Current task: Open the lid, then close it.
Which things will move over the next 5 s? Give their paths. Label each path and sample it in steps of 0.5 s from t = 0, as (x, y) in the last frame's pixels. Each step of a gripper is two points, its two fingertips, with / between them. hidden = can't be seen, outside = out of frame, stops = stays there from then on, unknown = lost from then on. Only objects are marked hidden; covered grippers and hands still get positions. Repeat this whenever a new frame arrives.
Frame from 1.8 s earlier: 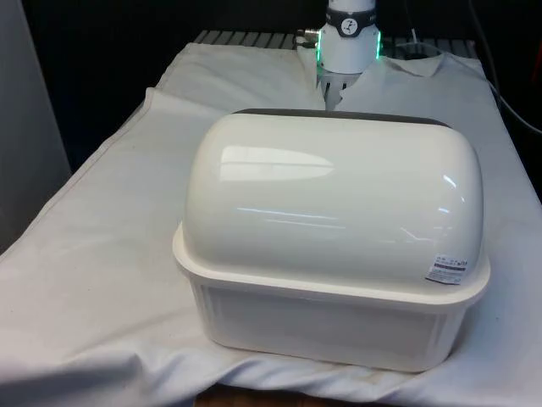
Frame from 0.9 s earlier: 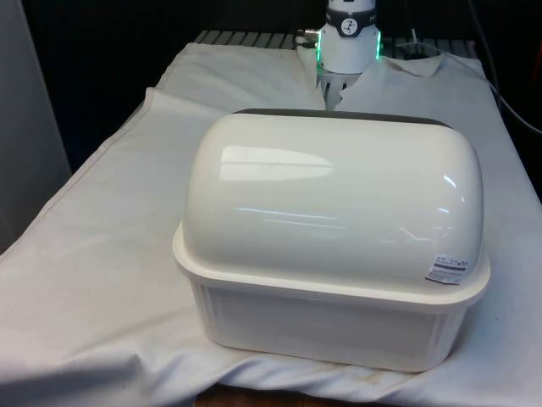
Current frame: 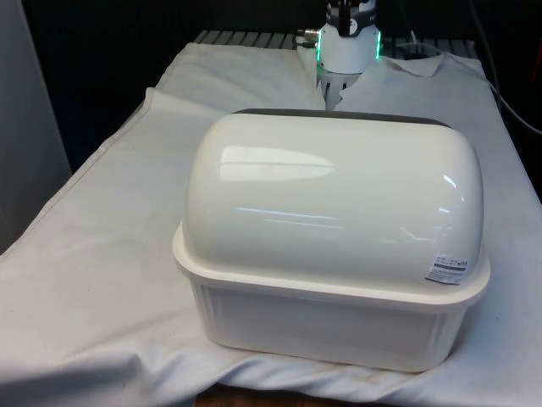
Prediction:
black two-finger gripper: (341, 35)/(347, 35) (339, 69)/(345, 69) (340, 96)/(346, 96) (340, 120)/(346, 120) (338, 138)/(344, 138) (336, 149)/(342, 149) (335, 148)/(341, 148) (334, 152)/(340, 152) (332, 147)/(338, 147) (331, 142)/(337, 142) (329, 126)/(335, 126)

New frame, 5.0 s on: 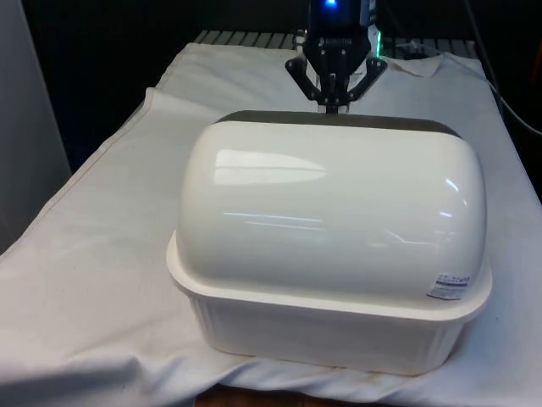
smoky translucent lid with copper handle: (338, 139) (337, 141) (337, 148) (336, 154) (336, 155) (336, 156) (336, 156) (337, 153) (337, 150) (338, 144) (342, 142)
black two-finger gripper: (329, 126)/(335, 126) (328, 113)/(335, 113) (327, 111)/(334, 111) (326, 109)/(334, 109) (326, 98)/(335, 98) (325, 100)/(333, 100) (323, 101)/(332, 101) (325, 106)/(334, 106) (329, 112)/(337, 112) (338, 115)/(346, 115) (348, 121)/(355, 121)

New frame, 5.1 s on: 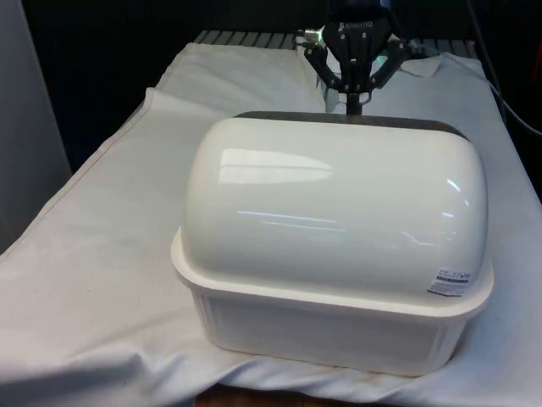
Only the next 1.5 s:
black two-finger gripper: (350, 123)/(357, 123) (364, 129)/(370, 129) (366, 118)/(372, 118) (365, 106)/(371, 106)

